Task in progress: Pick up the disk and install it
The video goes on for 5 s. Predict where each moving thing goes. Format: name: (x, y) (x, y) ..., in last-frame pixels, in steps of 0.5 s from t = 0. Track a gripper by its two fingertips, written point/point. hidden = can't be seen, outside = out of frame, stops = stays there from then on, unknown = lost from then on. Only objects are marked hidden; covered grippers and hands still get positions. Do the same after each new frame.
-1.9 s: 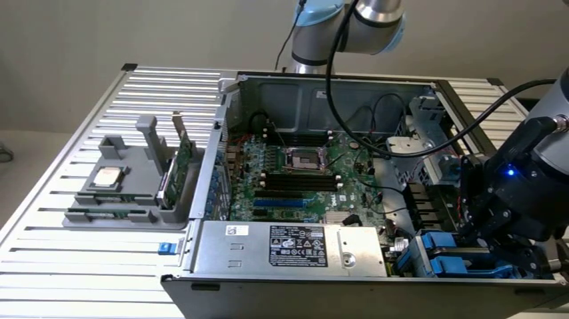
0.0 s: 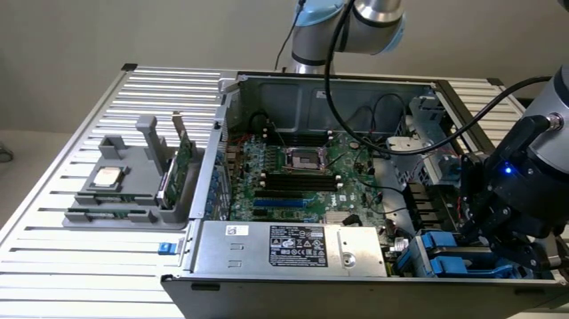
gripper: (474, 238)/(471, 233) (475, 237)/(472, 232) (482, 230)/(479, 225) (483, 228)/(480, 223) (481, 228)/(478, 222) (484, 228)/(481, 223) (479, 228)/(476, 223) stops

